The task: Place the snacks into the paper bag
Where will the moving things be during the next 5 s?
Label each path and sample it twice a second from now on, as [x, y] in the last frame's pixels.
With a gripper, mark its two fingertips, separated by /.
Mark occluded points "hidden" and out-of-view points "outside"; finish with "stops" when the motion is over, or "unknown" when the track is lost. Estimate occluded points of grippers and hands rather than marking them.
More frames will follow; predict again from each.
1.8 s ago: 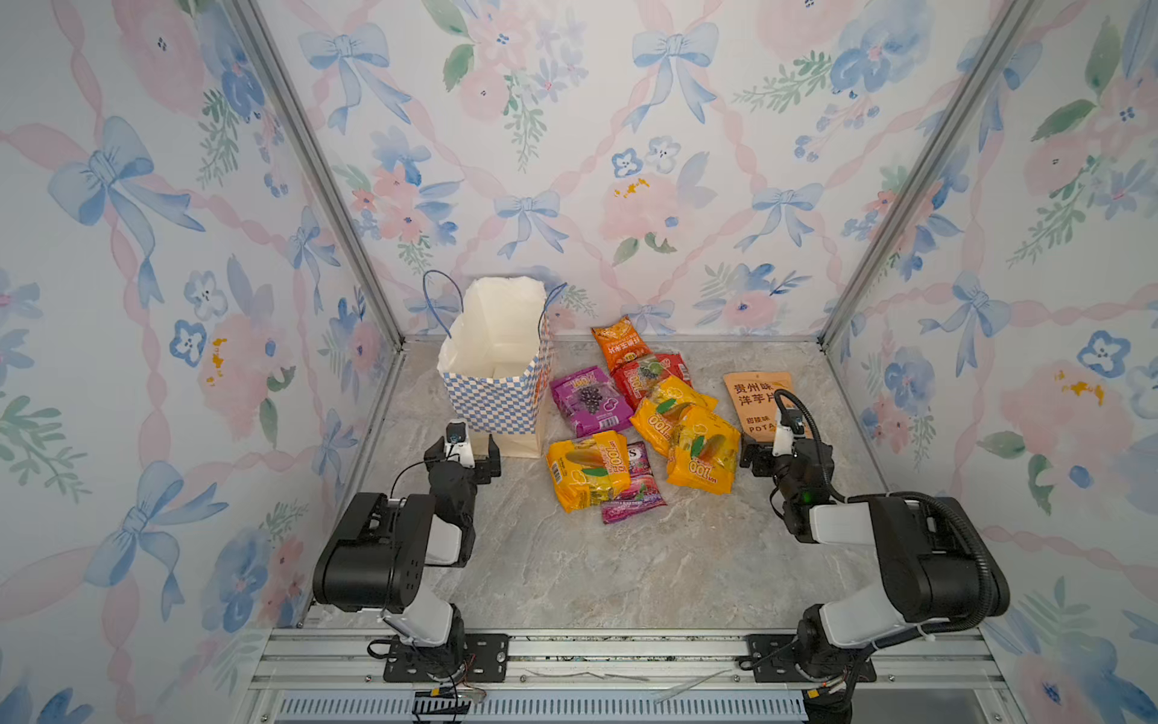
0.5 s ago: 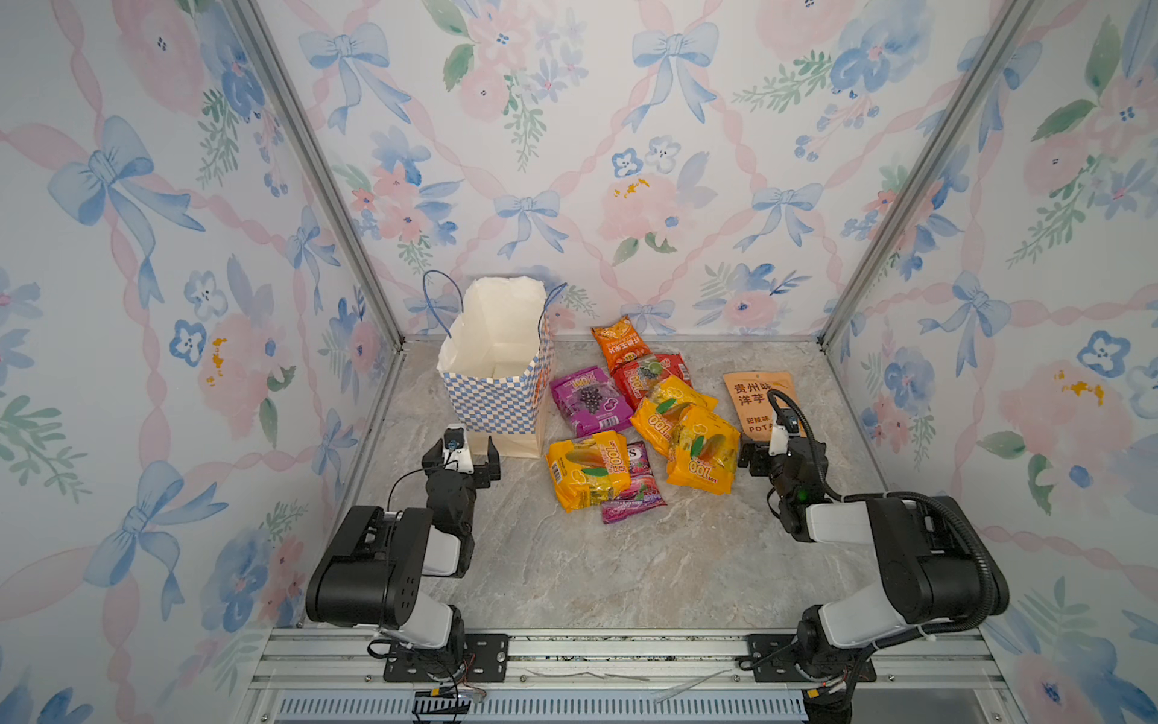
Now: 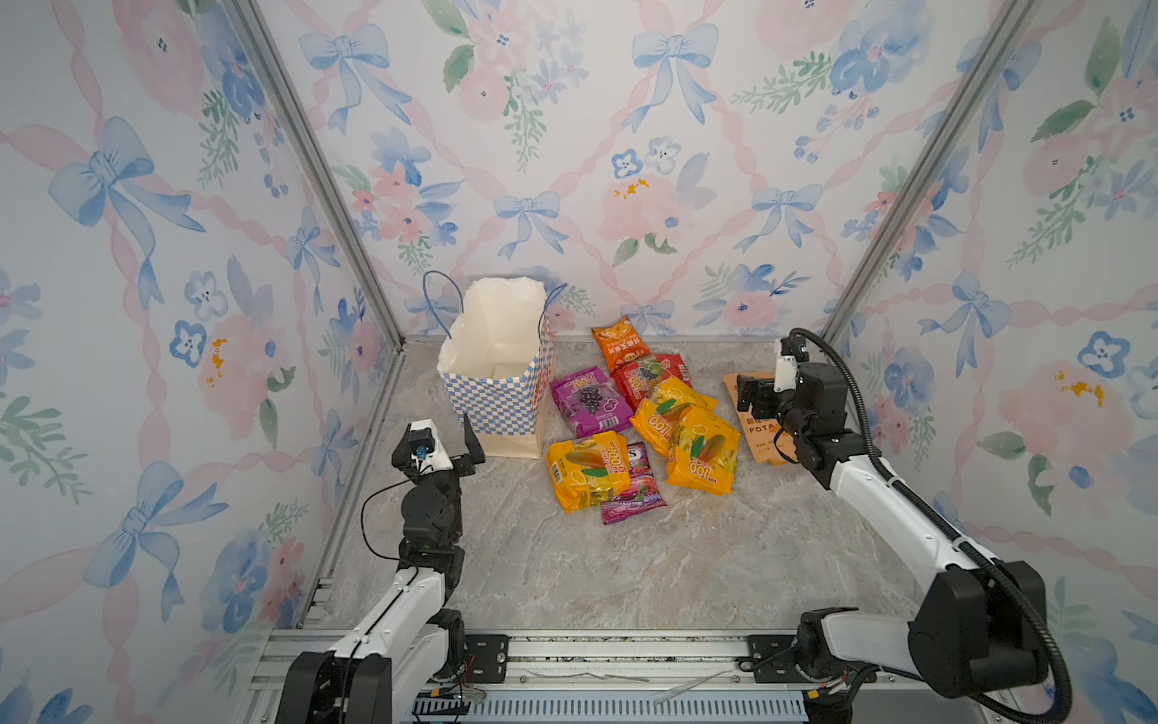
left gripper: [407, 427]/[465, 414] [402, 352]/[459, 345] [420, 318]/[465, 313] [442, 329]/[469, 327] [448, 339]/[469, 338] [451, 337]/[471, 335] [451, 332]/[468, 333] [449, 334]/[462, 335] [450, 336]/[458, 337] [453, 341]/[460, 341] [452, 348]/[459, 348]
right gripper: [736, 378]/[753, 398] [703, 411]/[718, 436] [694, 427]/[707, 456] [698, 429]/[710, 460] [698, 429]/[710, 460] [698, 429]/[711, 461] [698, 429]/[711, 462] [698, 429]/[711, 462] [697, 430]/[710, 462] [685, 435]/[699, 466] [650, 443]/[668, 469]

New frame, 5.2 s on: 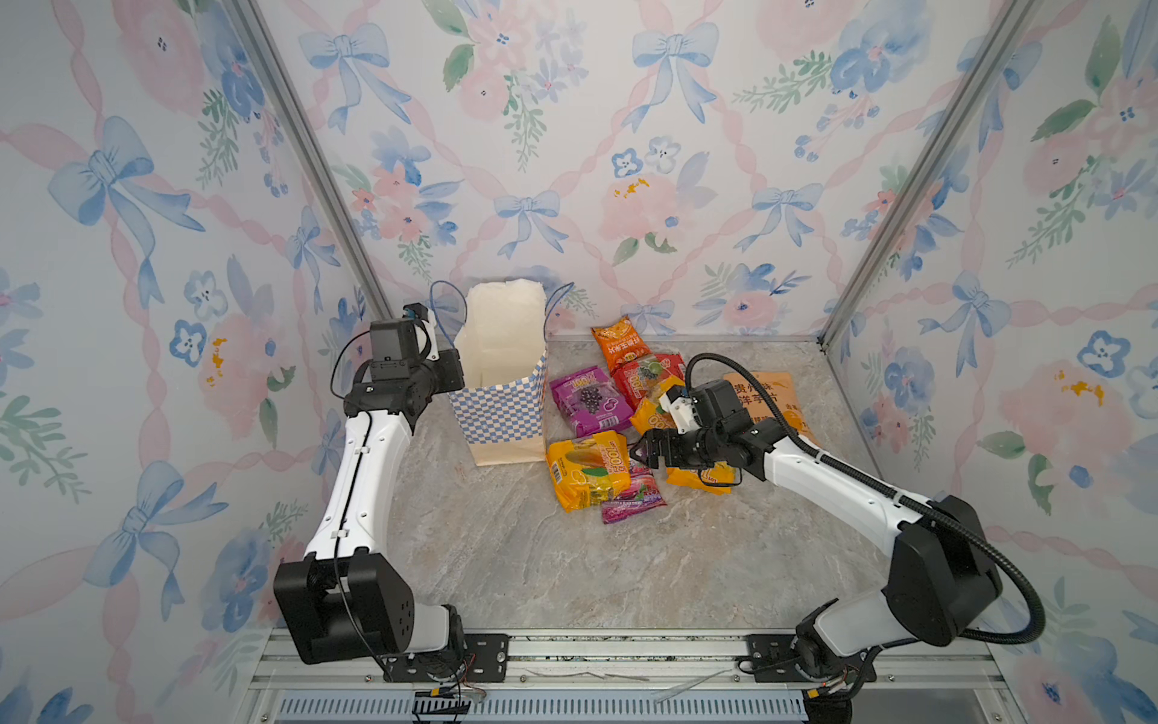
yellow mango candy pouch: [590, 469] [590, 469] [588, 471] [588, 471] [586, 472] [583, 474] [580, 476] [579, 478] [579, 477] [584, 469] [606, 442]
left gripper: [451, 351]/[458, 351] [447, 375]/[454, 375] stops
right gripper: [631, 447]/[651, 469] [610, 436]/[610, 458] [604, 431]/[601, 453] [608, 427]/[605, 449] [606, 427]/[601, 448] [599, 429]/[592, 451] [595, 432]/[588, 453] [592, 439]/[587, 454] [594, 445]/[594, 452] [595, 436]/[595, 443] [606, 409]/[606, 416]

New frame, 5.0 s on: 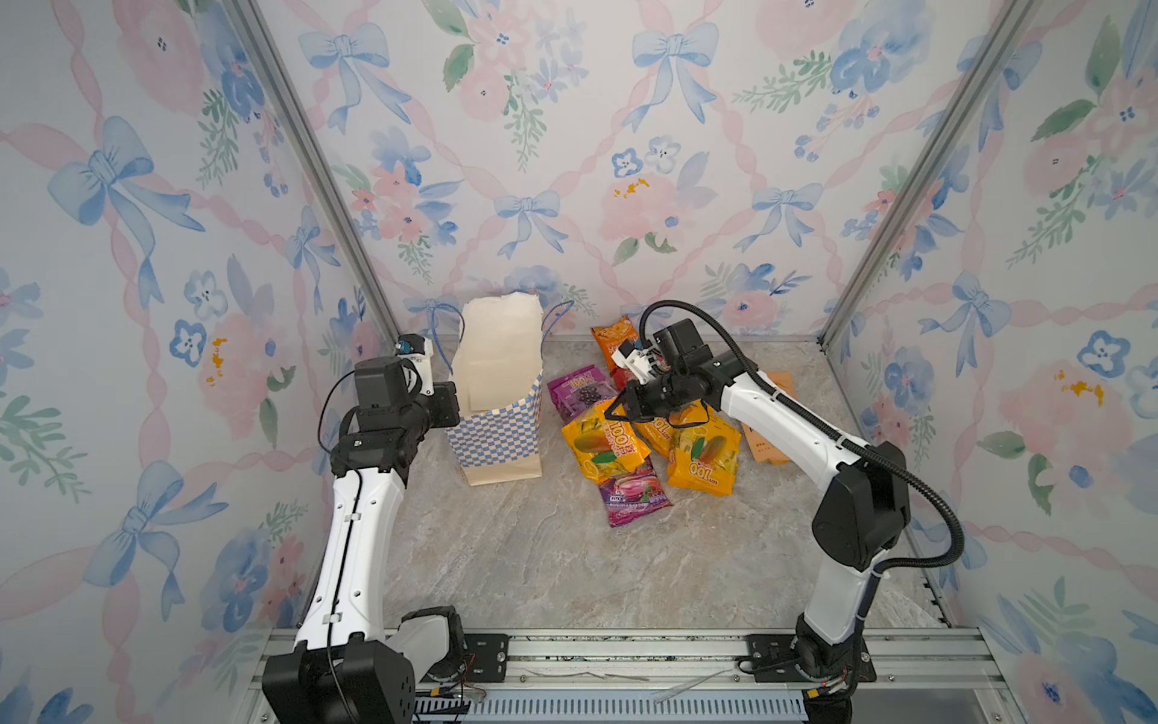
yellow mango candy pouch: [606, 442] [622, 404] [629, 385] [636, 366] [612, 358] [580, 356] [547, 354] [528, 356] [528, 358] [520, 363] [515, 361]
right gripper: [606, 409]/[606, 416] [622, 371]/[622, 378] [631, 351]/[631, 359] [641, 332]/[641, 339] [621, 322]/[621, 329] [587, 322]/[587, 329] [553, 322]/[553, 329] [534, 325]/[534, 332] [531, 329]/[532, 336] [521, 337]/[523, 344] [515, 334]/[517, 341]

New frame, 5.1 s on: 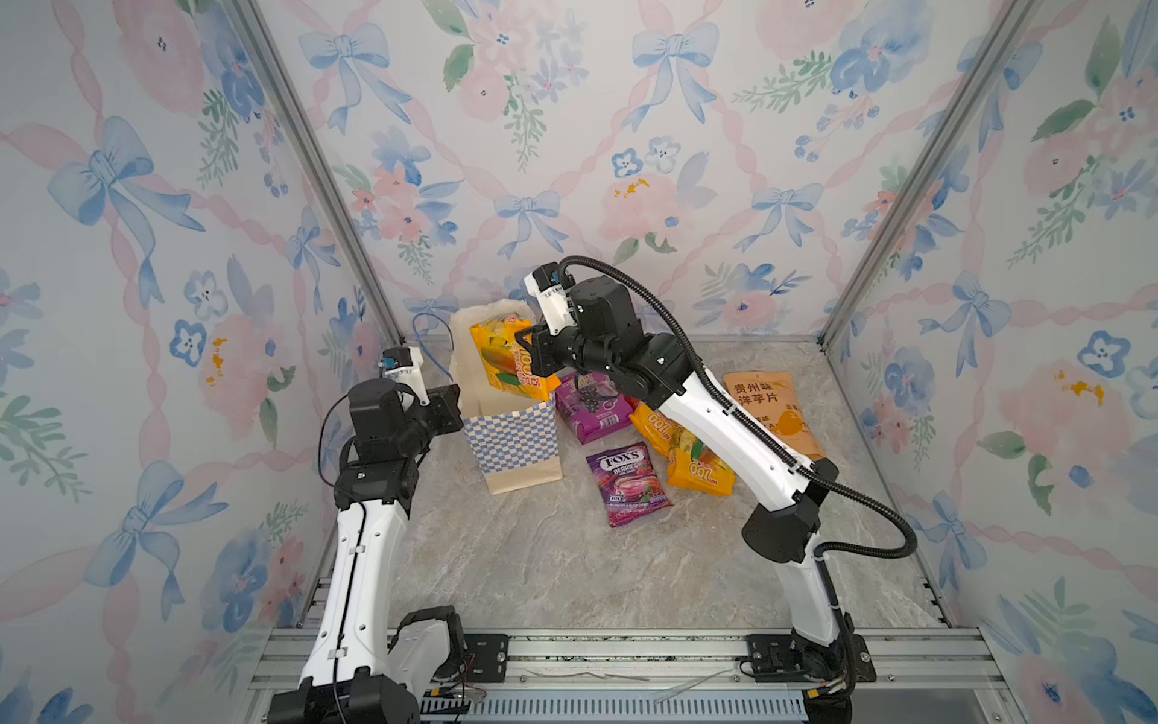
yellow mango candy pouch: [514, 360] [508, 359] [506, 388] [505, 434] stops
right gripper: [514, 333]/[516, 340] [506, 335]/[508, 342] [496, 334]/[505, 350] [485, 329]/[507, 360] [514, 291]/[552, 271] [537, 317]/[574, 293] [567, 320]/[607, 295] stops

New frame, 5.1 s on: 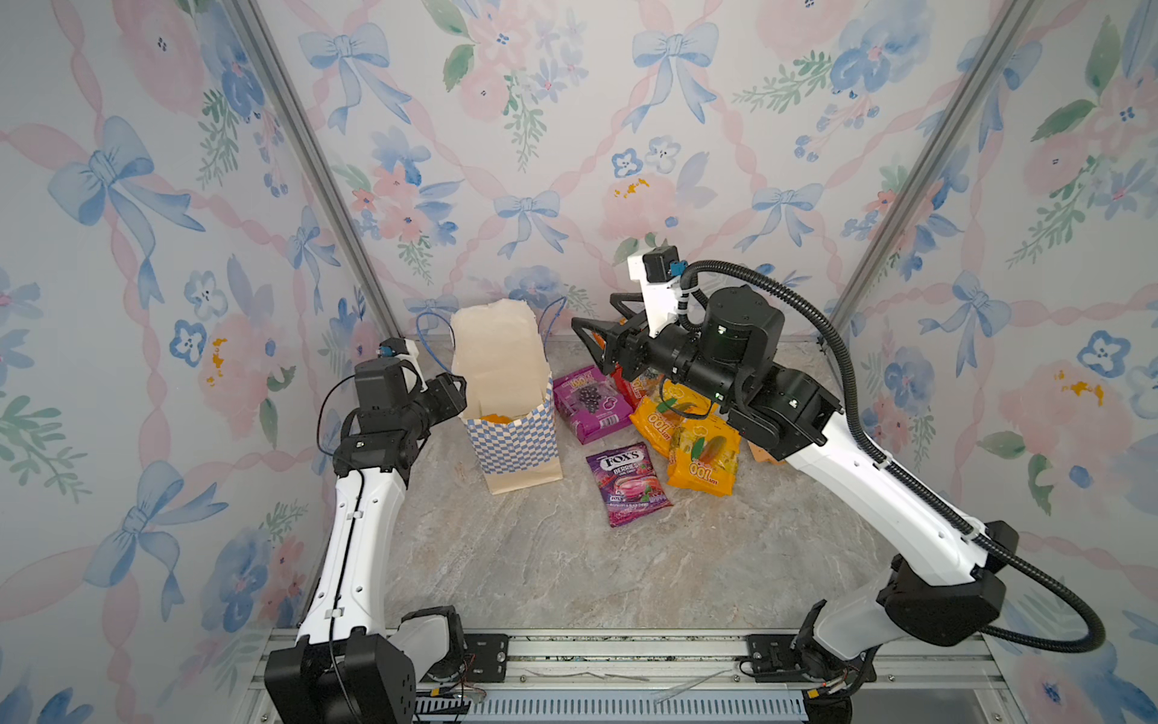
right gripper: [572, 320]/[610, 295] [574, 319]/[612, 295] [585, 312]/[625, 294] [605, 312]/[641, 301] [599, 345]/[621, 331] [594, 368]/[608, 352] [587, 389]/[600, 367] [578, 411]/[584, 390] [583, 416]/[585, 401] [595, 409]/[597, 402] [606, 387]/[608, 382]

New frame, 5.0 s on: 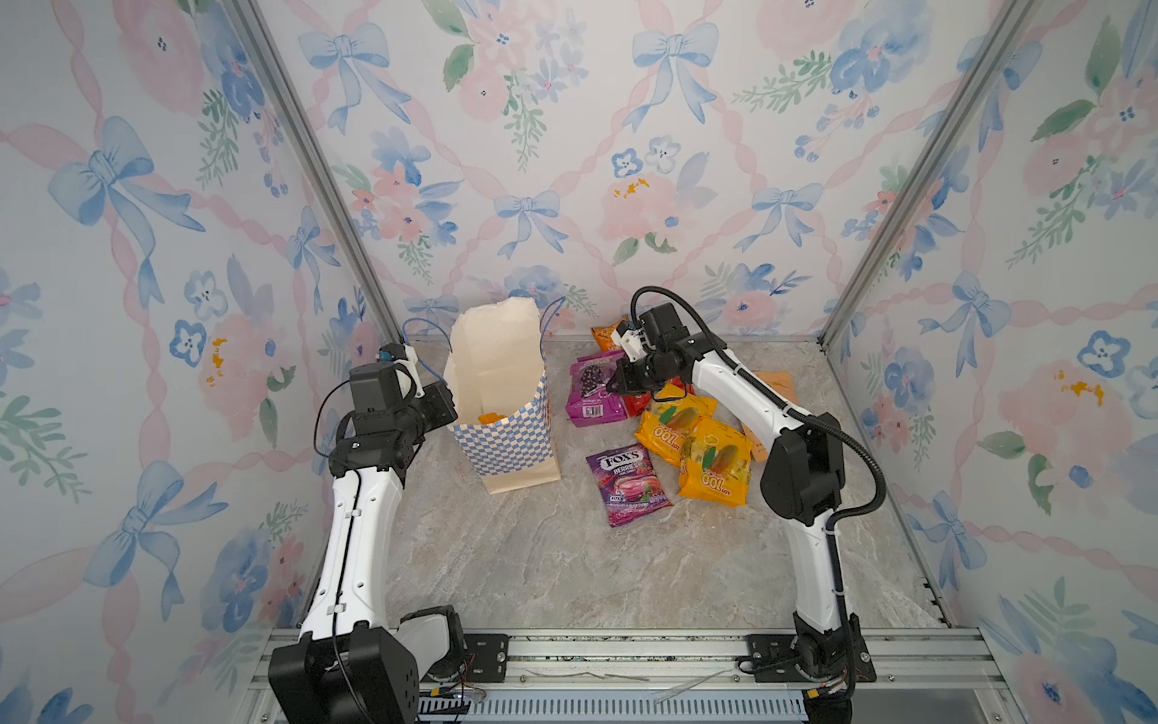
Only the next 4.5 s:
purple grape candy pouch: [599, 387] [610, 338] [612, 298] [589, 292] [553, 315] [535, 333] [530, 335] stops
left gripper: [440, 380]/[447, 384] [441, 380]/[448, 384] [447, 379]/[454, 384] [462, 377]/[470, 382] [479, 375]/[486, 380] stops
right gripper: [606, 387]/[608, 382] [619, 342]/[621, 336] [625, 308]/[626, 302] [604, 304]/[606, 298] [566, 323]/[568, 318] [546, 342]/[548, 337] [539, 347]/[540, 341] [536, 346]/[537, 340] [530, 352]/[532, 346] [524, 358]/[527, 351]

